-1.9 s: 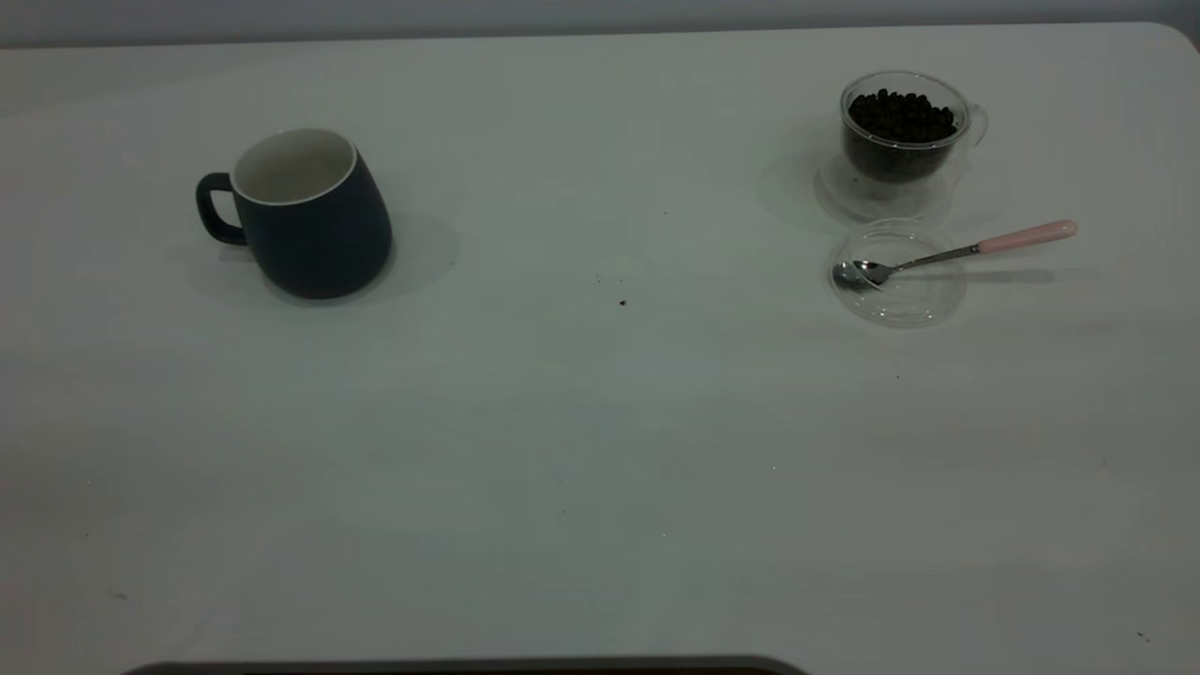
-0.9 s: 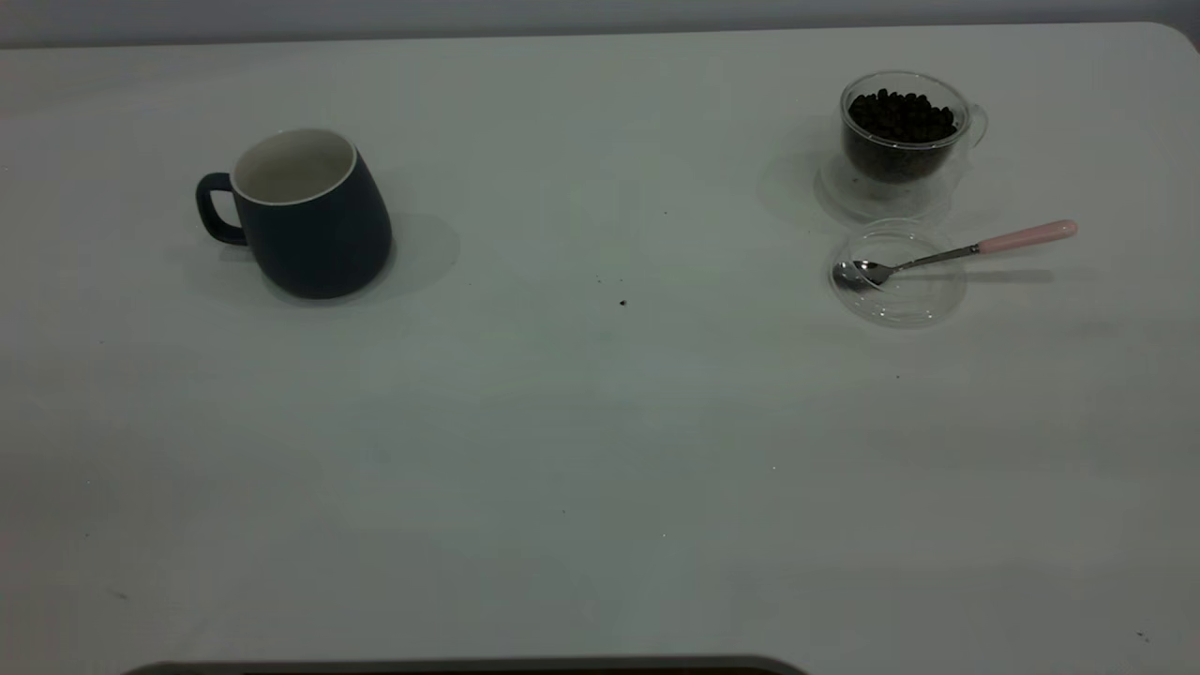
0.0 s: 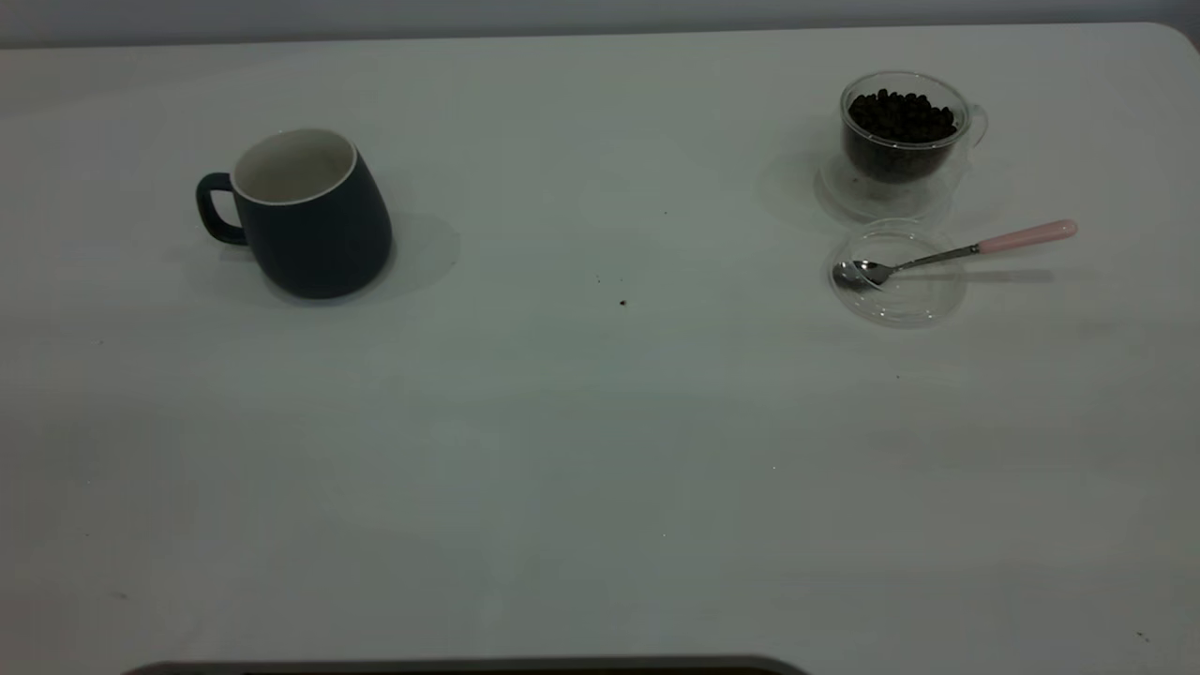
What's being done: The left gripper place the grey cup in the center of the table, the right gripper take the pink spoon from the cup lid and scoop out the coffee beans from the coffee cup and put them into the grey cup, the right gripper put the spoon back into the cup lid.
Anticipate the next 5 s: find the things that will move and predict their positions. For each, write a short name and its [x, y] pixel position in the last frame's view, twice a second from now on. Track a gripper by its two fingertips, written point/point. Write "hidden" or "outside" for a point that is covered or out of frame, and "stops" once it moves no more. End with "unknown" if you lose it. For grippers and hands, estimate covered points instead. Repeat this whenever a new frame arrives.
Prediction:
dark grey mug: [306, 214] [306, 214] [306, 214] [307, 214] [315, 212] [323, 210] [404, 203] [509, 207] [532, 214] stops
robot's left gripper: outside outside outside [38, 72]/[95, 103] [184, 146]/[187, 191] [246, 170]/[236, 219] [350, 164]/[341, 215] [454, 184]/[444, 240] [452, 175]/[443, 230] outside outside

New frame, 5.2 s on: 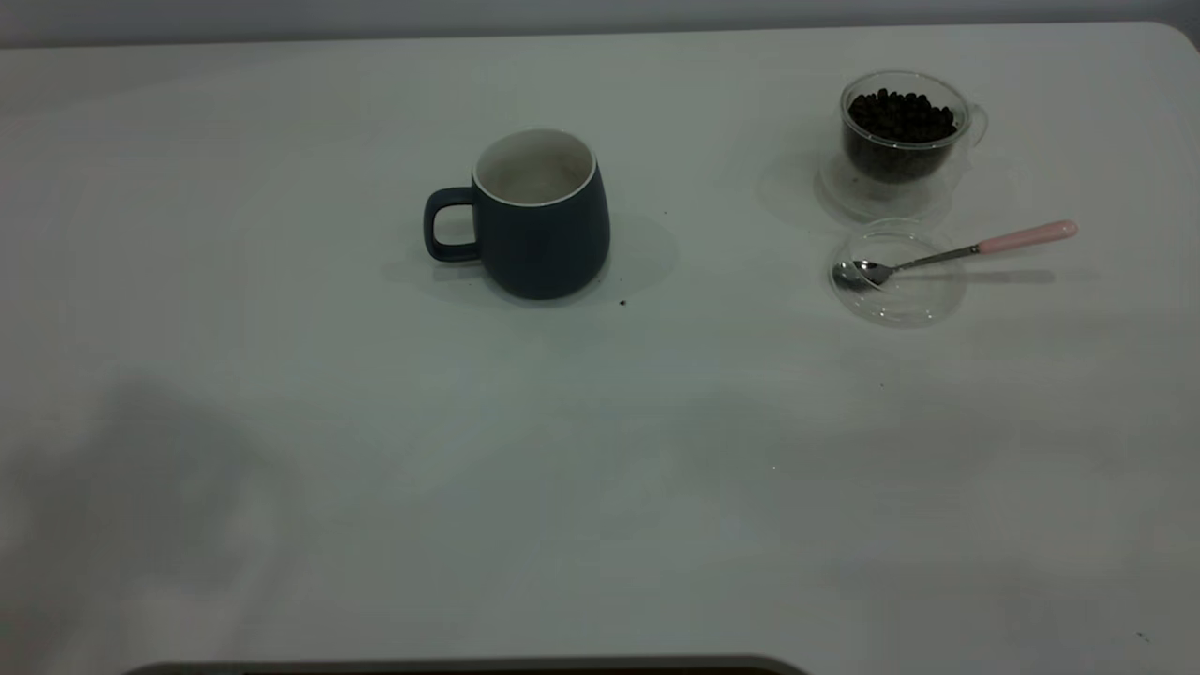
robot's right gripper: outside outside outside outside outside outside outside outside outside [1132, 116]/[1190, 136] [1125, 170]/[1164, 203]

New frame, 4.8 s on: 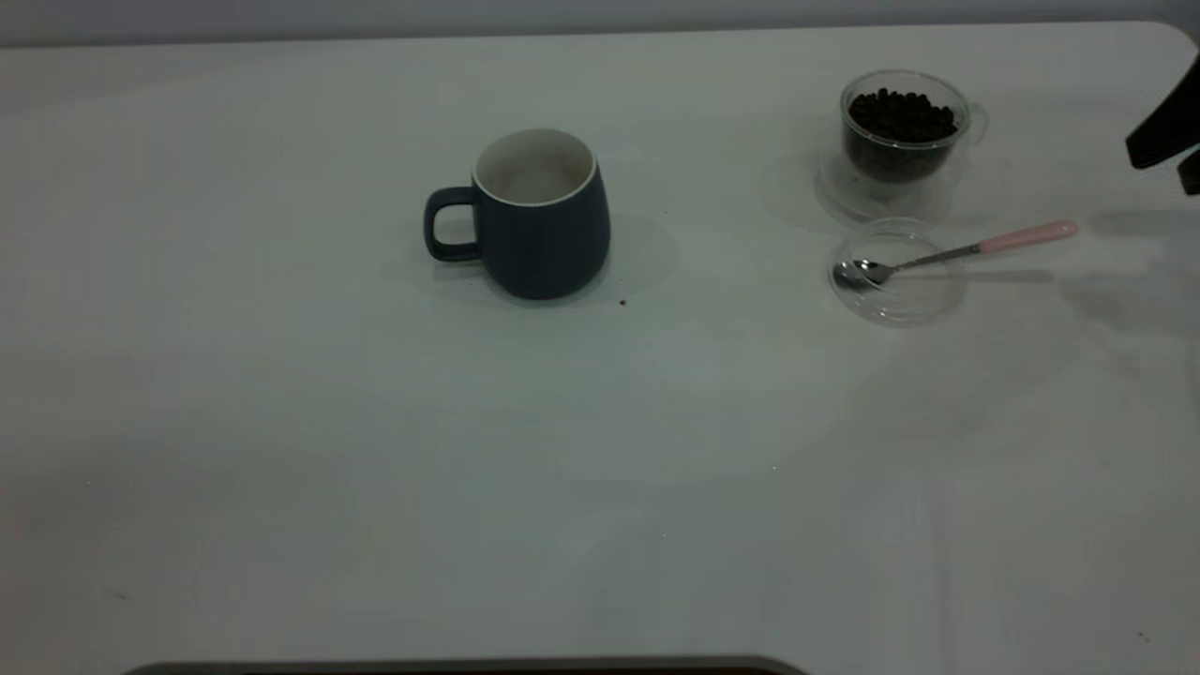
pink-handled spoon: [952, 253] [952, 253] [952, 253] [952, 253] [941, 254] [927, 248] [938, 246] [988, 165] [1007, 76] [998, 72] [991, 107]
clear glass lid: [898, 272] [898, 272] [898, 272] [898, 272] [886, 273] [874, 274] [872, 274] [885, 271] stops
robot's right gripper: [1132, 159]/[1180, 186] [1096, 195]/[1128, 231] [1057, 217]/[1083, 255] [1017, 222]/[1041, 259] [979, 225]/[1003, 261] [980, 248]/[992, 265] [986, 246]/[990, 253] [1065, 183]/[1070, 189] [1089, 0]/[1094, 7] [1058, 63]/[1064, 70] [1039, 105]/[1045, 113]

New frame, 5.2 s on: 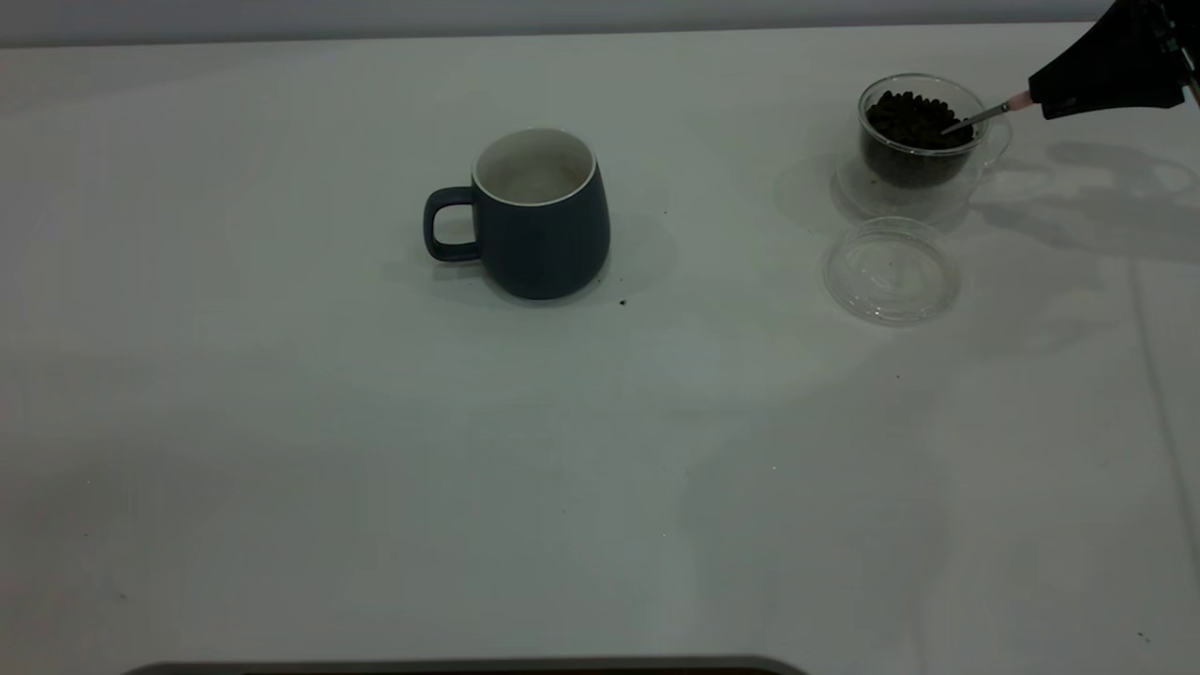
pink-handled spoon: [986, 114] [1001, 107] [1022, 84] [1039, 73] [1046, 52] [1003, 38] [927, 30] [836, 25] [736, 22] [652, 40] [618, 76]
spoonful of coffee beans: [917, 131] [919, 131] [923, 116] [933, 101] [938, 76] [895, 61] [821, 54] [731, 51] [631, 51] [551, 74] [524, 134]
robot's right gripper: [1036, 99]/[1042, 108] [1052, 93]/[1057, 102] [1072, 75]/[1077, 85] [1102, 60]/[1105, 72] [1109, 44]/[1112, 56] [1085, 29]/[1087, 42] [999, 16]/[1002, 29] [905, 8]/[908, 21] [803, 5]/[807, 17] [698, 12]/[703, 25] [675, 68]/[681, 78]

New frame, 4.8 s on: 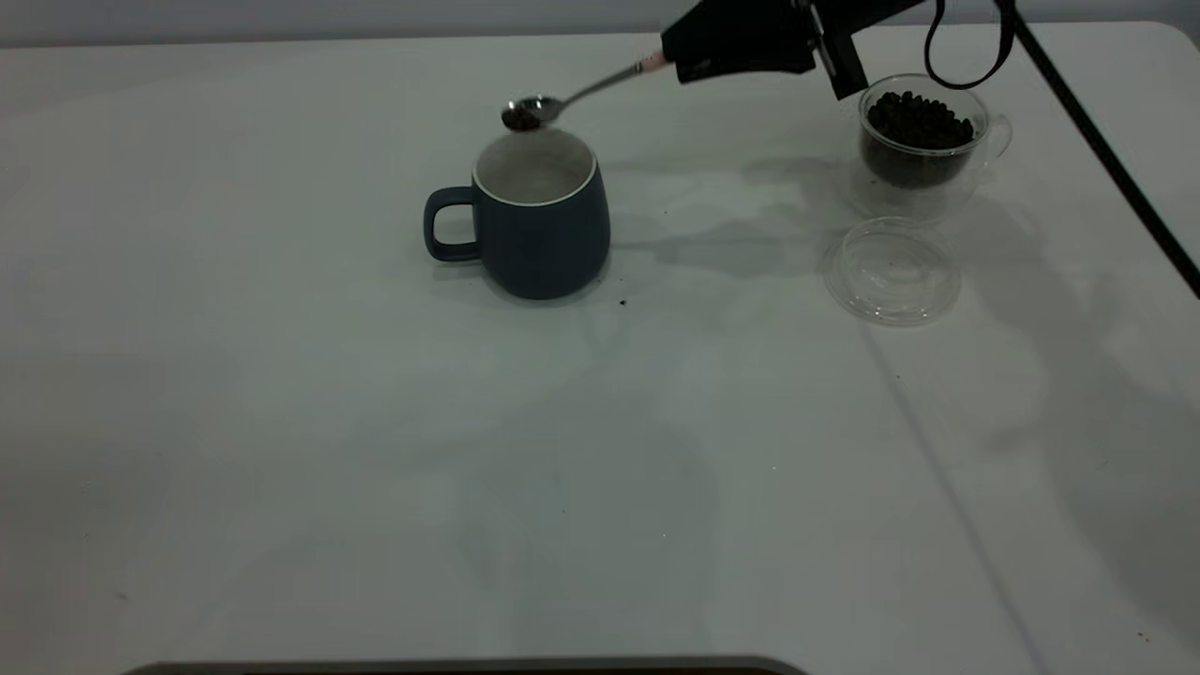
pink-handled spoon: [615, 77] [627, 70] [700, 16] [918, 95] [1012, 180] [974, 236] [953, 251] [950, 261] stops
spoonful of coffee beans: [521, 118] [529, 167] hidden hidden hidden hidden hidden hidden hidden hidden hidden
robot's right gripper: [670, 53]/[677, 64] [675, 38]/[683, 43] outside [1097, 53]/[1102, 60] [1074, 176]/[1079, 183] [1026, 216]/[1032, 223] [1002, 247]/[1007, 255] [1002, 253]/[1021, 274] [998, 227]/[1031, 259] [994, 88]/[1041, 112] outside

